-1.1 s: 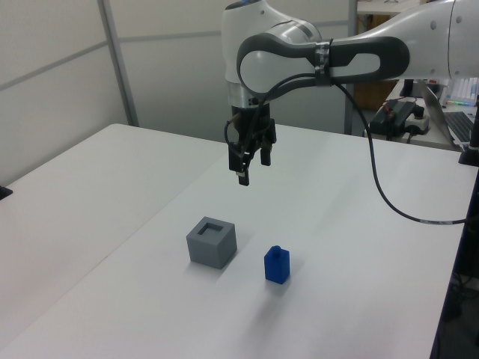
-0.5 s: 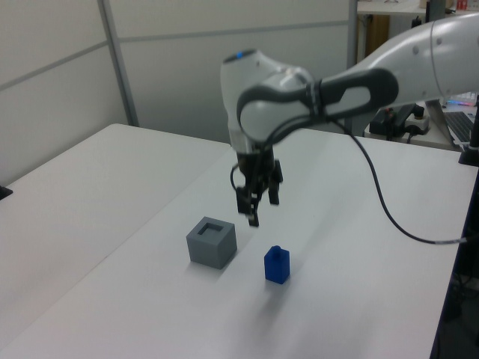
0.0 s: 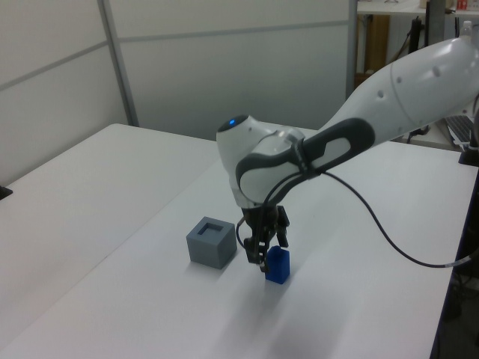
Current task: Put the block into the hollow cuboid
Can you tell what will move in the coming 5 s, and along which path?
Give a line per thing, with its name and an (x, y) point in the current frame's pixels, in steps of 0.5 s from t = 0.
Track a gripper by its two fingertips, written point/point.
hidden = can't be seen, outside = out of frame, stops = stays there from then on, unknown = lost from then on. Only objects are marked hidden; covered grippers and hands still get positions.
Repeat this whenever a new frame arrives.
blue block: (277, 265) (276, 261) (263, 234) (232, 201) (211, 205) (209, 215) (211, 220) stops
gripper: (284, 248)/(267, 272) (282, 257)/(271, 272) (267, 223)/(258, 236) (237, 193)/(228, 204) (215, 197)/(205, 207) (216, 209)/(206, 220) (217, 214)/(208, 225) (223, 214)/(209, 230) (239, 190)/(220, 209) (273, 176)/(255, 196) (274, 176)/(255, 197)

